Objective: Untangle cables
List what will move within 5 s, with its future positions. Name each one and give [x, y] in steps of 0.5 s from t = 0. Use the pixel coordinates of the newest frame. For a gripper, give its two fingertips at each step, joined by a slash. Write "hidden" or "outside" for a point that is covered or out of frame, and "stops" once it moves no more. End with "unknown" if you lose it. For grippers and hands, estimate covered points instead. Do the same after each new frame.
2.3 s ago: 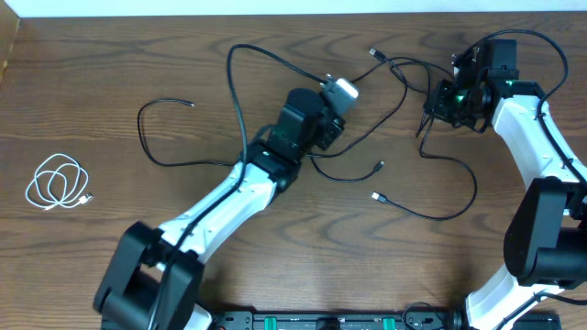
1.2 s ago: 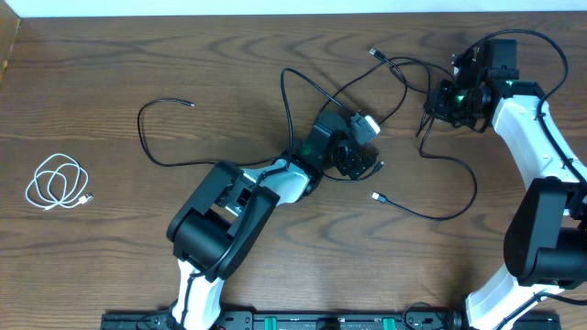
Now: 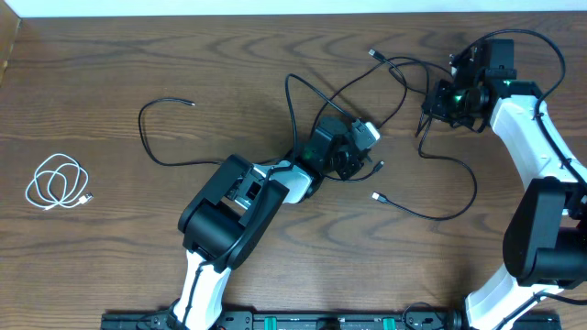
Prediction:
short black cable: [271, 131] [273, 131] [259, 118] [223, 111] [177, 119] [133, 134] [89, 148] [103, 144] [130, 135] [148, 129] [150, 128]
robot's left gripper: [362, 141]/[368, 150] [360, 141]/[361, 142] [344, 97]/[345, 98] [272, 58]/[274, 59] [185, 65]/[187, 65] [94, 90]/[96, 90] [33, 110]/[35, 109] [4, 138]/[40, 107] [105, 93]/[141, 82] [213, 102]/[249, 110] [296, 112]/[327, 135]
robot's right gripper: [425, 106]/[425, 106] [425, 106]/[425, 106] [425, 106]/[425, 106] [425, 105]/[425, 105] [425, 105]/[425, 105] [425, 105]/[425, 105] [425, 107]/[425, 107] [425, 107]/[425, 107] [423, 108]/[423, 108] [401, 101]/[431, 112] [411, 80]/[445, 94]

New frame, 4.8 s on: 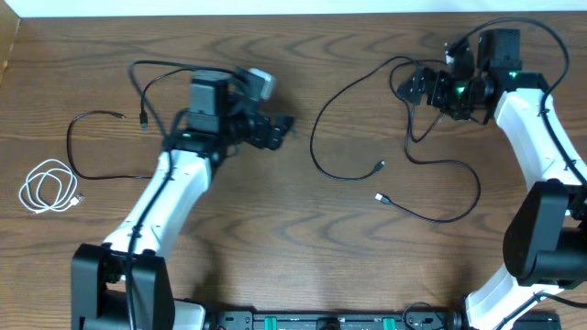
coiled white cable: [50, 187] [50, 187] [50, 187] [50, 187] [50, 187] [50, 187] [50, 187] [50, 187] [50, 187] [32, 202] [3, 229]
short black cable: [150, 128] [150, 128] [150, 128] [150, 128] [150, 128] [150, 128] [150, 128] [148, 129] [147, 129] [107, 141] [48, 161]
long black cable: [404, 133] [404, 133] [404, 133] [404, 133] [403, 133] [402, 134] [401, 136] [341, 124] [282, 112] [212, 112] [140, 124]
robot's left gripper: [263, 105]/[296, 122] [331, 118]/[358, 147] [371, 120]/[400, 145] [393, 115]/[423, 140] [389, 119]/[419, 142] [396, 109]/[427, 131] [403, 125]/[404, 126] [354, 110]/[355, 111] [248, 105]/[249, 105] [176, 113]/[177, 113] [91, 144]/[112, 133]
robot's right gripper: [401, 89]/[433, 101] [438, 67]/[477, 82] [472, 67]/[511, 85] [472, 70]/[512, 87] [473, 69]/[513, 87] [473, 70]/[514, 87] [473, 71]/[513, 89] [473, 72]/[514, 88] [473, 71]/[514, 88] [472, 71]/[513, 87] [464, 69]/[505, 83]

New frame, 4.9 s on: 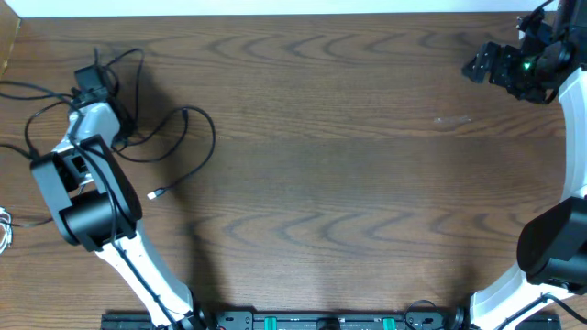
long black cable: [143, 123] [129, 131] stops
robot's left gripper: [106, 139]/[109, 137] [77, 120]/[112, 99] [92, 101]/[131, 80] [98, 110]/[138, 89] [98, 110]/[138, 89] [98, 110]/[138, 89] [104, 88]/[154, 72] [102, 123]/[155, 109] [120, 161]/[167, 149] [130, 168]/[175, 157] [142, 181]/[185, 171]

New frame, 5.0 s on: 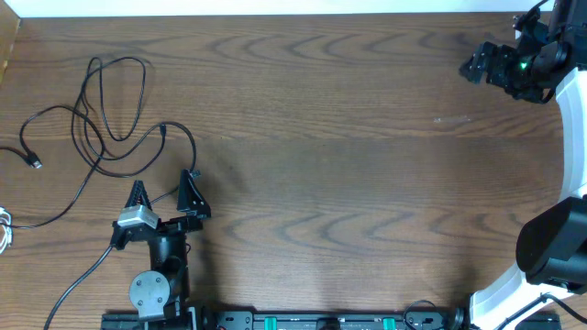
robot's left gripper: [142, 181]/[185, 171] [156, 193]/[196, 182] [160, 191]/[204, 183] stops
robot's right gripper: [463, 70]/[504, 84] [463, 70]/[504, 84] [463, 70]/[504, 84] [463, 70]/[504, 84] [463, 70]/[504, 84] [472, 63]/[516, 77] [465, 44]/[516, 46] [454, 116]/[506, 113] [447, 165]/[498, 165] [442, 184]/[492, 183] [443, 189]/[495, 187]

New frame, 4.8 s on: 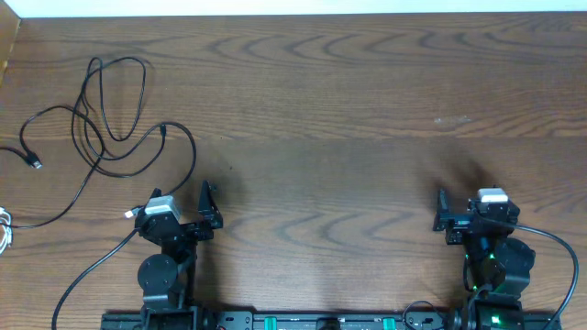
robot's right gripper: [441, 191]/[491, 189] [449, 186]/[502, 184] [453, 184]/[508, 184] [463, 182]/[517, 188] stops

